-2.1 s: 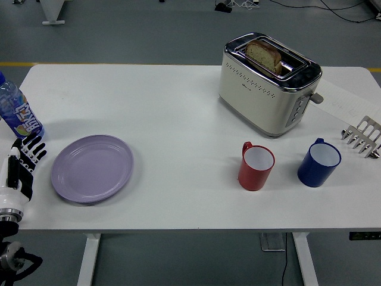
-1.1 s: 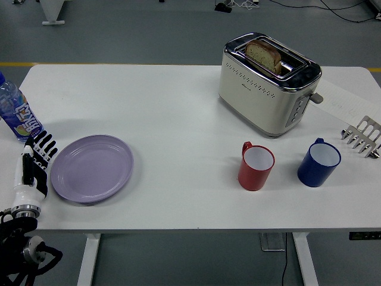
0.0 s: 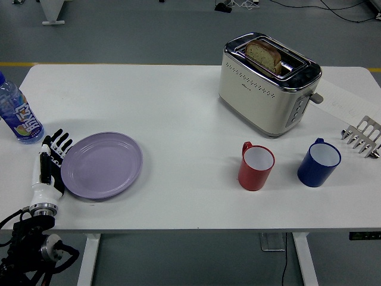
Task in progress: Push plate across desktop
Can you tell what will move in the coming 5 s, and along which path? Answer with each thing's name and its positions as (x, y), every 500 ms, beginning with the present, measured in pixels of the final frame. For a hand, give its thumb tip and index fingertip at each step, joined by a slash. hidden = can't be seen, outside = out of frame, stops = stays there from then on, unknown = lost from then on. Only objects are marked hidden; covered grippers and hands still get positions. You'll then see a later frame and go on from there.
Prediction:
purple plate: (102, 165) (106, 164) (114, 165) (124, 166) (134, 167) (144, 171) (157, 175) (169, 181) (177, 186) stops
black and white robot hand: (48, 136)/(61, 130) (54, 138)/(67, 132) (62, 134)/(75, 128) (73, 133)/(86, 127) (84, 132)/(98, 127) (98, 135)/(111, 129) (113, 137)/(127, 133) (126, 142)/(140, 137) (135, 144)/(149, 139) (134, 139)/(149, 135) (120, 129)/(134, 125)

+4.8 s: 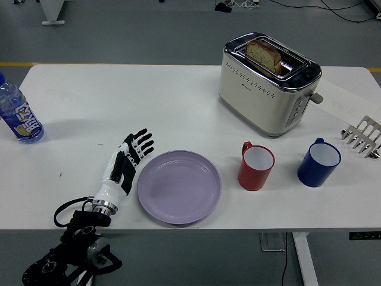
black and white robot hand: (132, 135)/(146, 130) (102, 121)/(115, 117) (55, 114)/(72, 111) (30, 117)/(48, 116) (26, 118)/(45, 117) (20, 118)/(39, 117) (10, 119)/(29, 117) (4, 119)/(21, 115) (0, 119)/(17, 115) (0, 121)/(19, 118) (1, 121)/(19, 118)

